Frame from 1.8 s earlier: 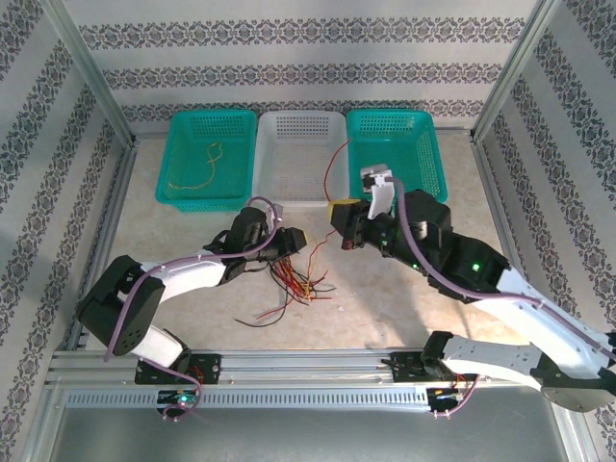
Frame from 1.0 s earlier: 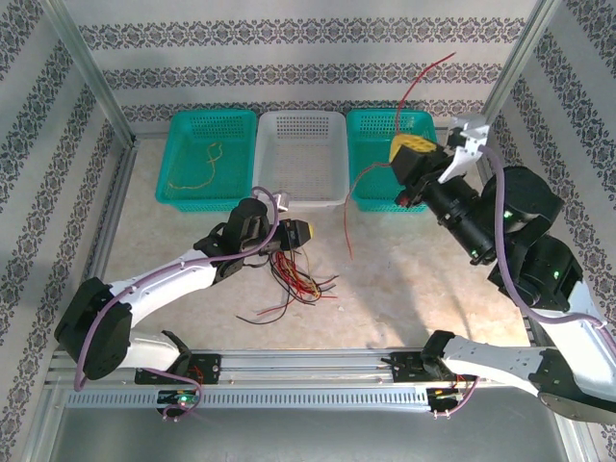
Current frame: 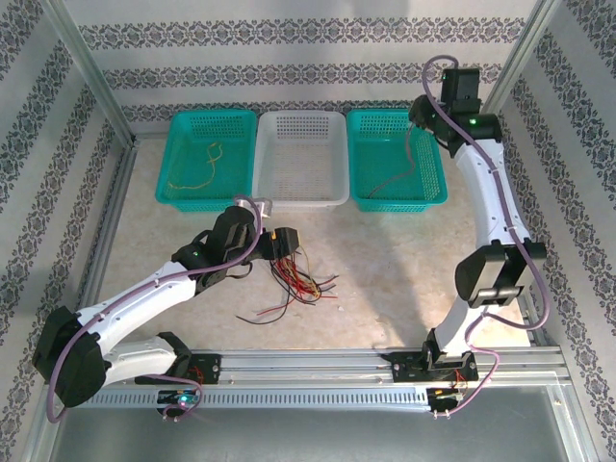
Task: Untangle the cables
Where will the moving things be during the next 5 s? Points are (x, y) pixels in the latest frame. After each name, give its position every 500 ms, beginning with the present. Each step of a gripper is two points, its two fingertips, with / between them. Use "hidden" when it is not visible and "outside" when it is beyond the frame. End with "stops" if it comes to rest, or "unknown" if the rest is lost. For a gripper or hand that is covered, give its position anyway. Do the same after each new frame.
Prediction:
red cable: (404, 164) (389, 177) stops
red cable: (291, 281) (291, 281) (291, 281) (292, 272) (295, 261) (304, 242) (311, 213) (314, 211) (315, 215) (321, 213) (339, 201)
black cable: (289, 280) (289, 280) (289, 280) (290, 277) (292, 274) (296, 269) (298, 263) stops
long black cable: (281, 294) (281, 294) (281, 294) (280, 291) (279, 288) (279, 285) (281, 281) stops
robot's left gripper: (277, 236)/(297, 236) (276, 248)/(298, 248) (284, 267)/(296, 266) (290, 265)/(294, 265) (300, 237)/(300, 237) (315, 221)/(315, 221) (312, 208)/(312, 208) (313, 211)/(313, 211) (317, 217)/(317, 217) (317, 226)/(317, 226) (314, 230)/(315, 231)
robot's right gripper: (419, 110)/(431, 116) (360, 198)/(382, 202) (333, 270)/(351, 272) (331, 266)/(346, 268) (327, 254)/(343, 256) (326, 228)/(344, 230) (315, 236)/(334, 238) (329, 224)/(347, 225) (322, 218)/(345, 216) (332, 207)/(342, 206) (365, 185)/(365, 185)

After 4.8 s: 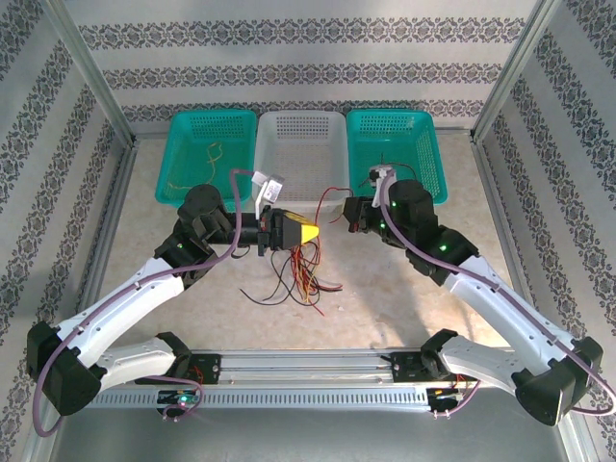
red cable: (327, 210) (357, 188) (387, 166) (385, 168) stops
black cable: (298, 262) (298, 262) (298, 262) (298, 262) (298, 262) (298, 262) (297, 253) (291, 243) (283, 236) (293, 229) (304, 218)
long red cable: (305, 269) (305, 269) (305, 269) (305, 269) (305, 269) (305, 269) (306, 263) (297, 254) (278, 244) (287, 239) (301, 238)
black cable: (300, 274) (300, 274) (300, 274) (300, 274) (300, 274) (300, 274) (300, 269) (292, 260) (276, 256) (274, 255) (281, 254)
long black cable: (281, 280) (281, 280) (281, 280) (281, 280) (281, 280) (281, 280) (286, 279) (286, 273) (285, 267) (284, 267) (290, 268)
yellow cable: (306, 272) (306, 272) (306, 272) (306, 272) (306, 272) (306, 272) (310, 272) (301, 261) (267, 248) (274, 244) (290, 245)
red cable: (309, 275) (309, 275) (309, 275) (309, 275) (309, 275) (309, 275) (310, 271) (300, 262) (273, 250) (282, 247) (297, 246)
robot's left gripper: (317, 229)/(317, 229) (298, 230)/(308, 234) (251, 223)/(277, 223) (251, 252)/(273, 250) (261, 283)/(279, 283) (271, 295)/(271, 295) (292, 232)/(292, 232) (298, 215)/(298, 216) (300, 203)/(300, 204) (304, 202)/(304, 202) (306, 199)/(306, 200)
robot's right gripper: (345, 201)/(345, 201) (404, 139)/(404, 140) (421, 130)/(432, 140) (382, 189)/(397, 196) (340, 262)/(356, 265) (330, 249)/(346, 252) (317, 249)/(337, 250) (301, 241)/(320, 241) (292, 238)/(310, 239) (293, 237)/(312, 234) (284, 249)/(297, 248)

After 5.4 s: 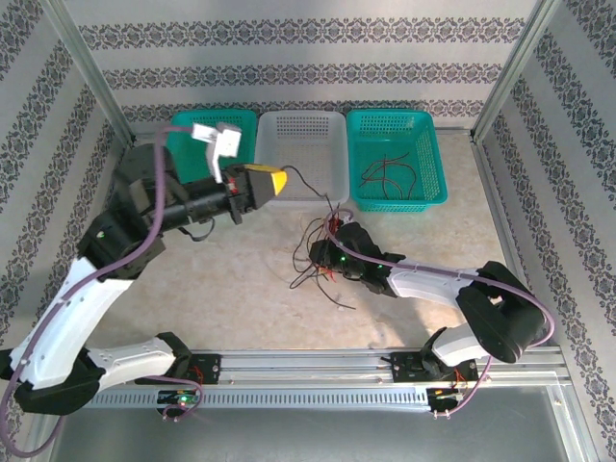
black cable: (318, 199) (265, 170) (244, 154) (295, 138) (308, 140) (308, 154) stops
long red cable: (329, 246) (335, 249) (350, 250) (368, 250) (377, 249) (387, 244) (370, 236) (356, 229) (350, 239) (341, 262) (339, 264)
black cable: (314, 253) (318, 250) (339, 251) (350, 258) (355, 256) (360, 254) (357, 258) (355, 262) (357, 259) (360, 253) (359, 254)
long black cable: (320, 272) (322, 277) (329, 277) (337, 278) (342, 281) (347, 286) (346, 286) (346, 286) (346, 285) stops
yellow cable: (327, 261) (333, 268) (342, 267) (352, 271) (357, 275) stops
red cable: (330, 258) (337, 262) (349, 267) (369, 273) (375, 277) stops
robot's left gripper: (285, 175)/(285, 175) (230, 129)/(230, 129) (246, 88)/(247, 88) (282, 54)/(282, 54) (295, 124)/(310, 124) (321, 173)/(343, 179) (293, 231)/(311, 238) (315, 223)/(327, 236) (315, 218)/(325, 231) (301, 225)/(318, 232) (305, 255)/(320, 255)
robot's right gripper: (311, 251)/(319, 254) (315, 255)/(328, 261) (332, 253)/(349, 259) (349, 255)/(369, 259) (356, 256)/(378, 260) (371, 243)/(394, 251) (358, 242)/(372, 245) (327, 243)/(341, 240) (316, 247)/(334, 243) (335, 280)/(365, 276) (365, 252)/(387, 256)

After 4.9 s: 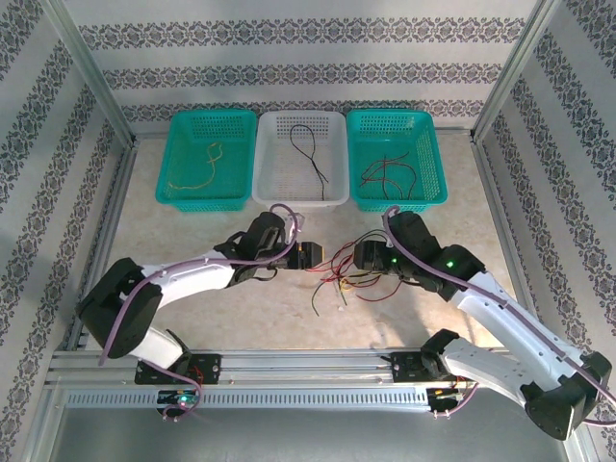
long red cable: (339, 264) (341, 264) (341, 256) (339, 238) (338, 221) (338, 214) (336, 204) (334, 201) (332, 197) (329, 188) (328, 188)
black cable: (359, 254) (359, 254) (358, 254) (356, 252) (355, 250) (356, 249) (353, 237) (354, 231) (349, 229) (352, 222) (351, 214)
robot's left gripper: (307, 254)/(323, 255) (298, 266)/(315, 265) (317, 266)/(317, 266) (311, 218)/(311, 218) (300, 214)/(300, 214) (301, 208)/(301, 208) (297, 201)/(297, 201) (288, 198)/(288, 198) (286, 196)/(286, 196) (281, 187)/(281, 187) (273, 184)/(273, 184)
robot's right gripper: (359, 253)/(384, 257) (372, 249)/(388, 255) (369, 252)/(385, 260) (358, 237)/(376, 244) (359, 231)/(377, 237) (334, 231)/(349, 230) (319, 227)/(333, 229) (351, 233)/(357, 235) (326, 241)/(342, 239) (320, 226)/(336, 220) (333, 225)/(353, 219)

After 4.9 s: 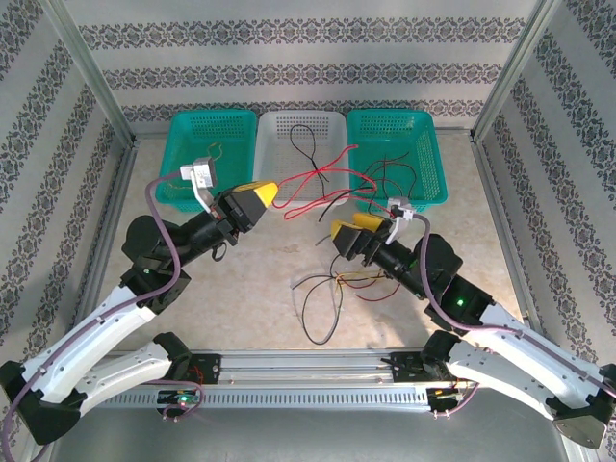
long red cable: (328, 188) (326, 188) (325, 190) (324, 190) (298, 180) (250, 153) (271, 169) (279, 171) (285, 166) (285, 166) (295, 165)
black cable: (350, 211) (353, 226) (347, 229) (347, 241) (337, 222) (341, 198) (310, 175) (302, 170) stops
robot's left gripper: (275, 185)/(275, 185) (273, 184)/(273, 184) (274, 186)/(274, 186) (271, 187)/(271, 187) (255, 182)/(255, 182) (201, 169)/(201, 169) (226, 184)/(226, 184) (231, 187)/(231, 187) (241, 178)/(241, 178) stops
robot's right gripper: (333, 223)/(352, 217) (341, 232)/(361, 223) (325, 220)/(346, 211) (335, 208)/(348, 204) (341, 206)/(343, 206) (352, 178)/(354, 179) (320, 122)/(330, 126) (322, 154)/(342, 160) (300, 213)/(319, 214) (297, 187)/(312, 194) (291, 169)/(303, 177)

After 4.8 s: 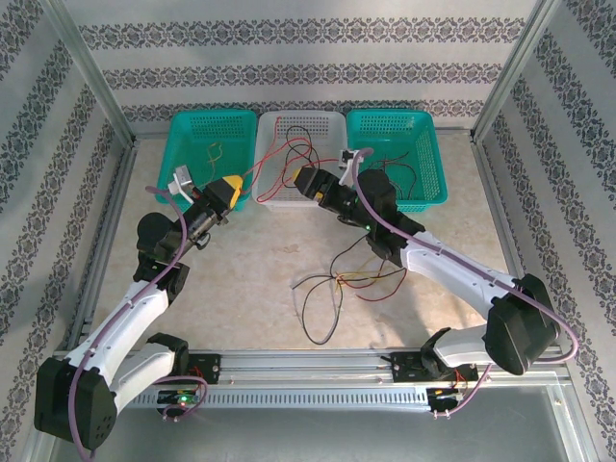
long red cable: (284, 166) (311, 164) (338, 163) (370, 137) (397, 116) (387, 162) stops
long black cable: (339, 286) (339, 286) (339, 286) (339, 286) (339, 286) (339, 286) (339, 286) (339, 286) (338, 286) (332, 284) (330, 266)
yellow cable: (359, 275) (359, 275) (359, 275) (359, 275) (359, 275) (359, 275) (359, 275) (359, 275) (357, 274) (349, 265) (337, 240)
red cable: (379, 278) (379, 278) (379, 278) (379, 278) (379, 278) (379, 278) (379, 278) (379, 278) (378, 275) (368, 264) (351, 266)
robot's left gripper: (239, 178)/(239, 178) (236, 180)/(236, 180) (227, 190)/(227, 190) (244, 204)/(249, 193) (257, 216)/(265, 209) (264, 221)/(275, 218) (297, 250)/(314, 254) (333, 269)/(346, 280) (344, 270)/(355, 281) (345, 271)/(345, 271) (325, 238)/(325, 238)
robot's right gripper: (295, 173)/(308, 181) (302, 171)/(302, 171) (402, 149)/(402, 149) (434, 103)/(434, 103) (460, 103)/(460, 103) (437, 134)/(447, 151) (393, 188)/(411, 199) (394, 250)/(415, 260) (402, 251)/(422, 263) (399, 253)/(418, 265) (375, 238)/(392, 246)

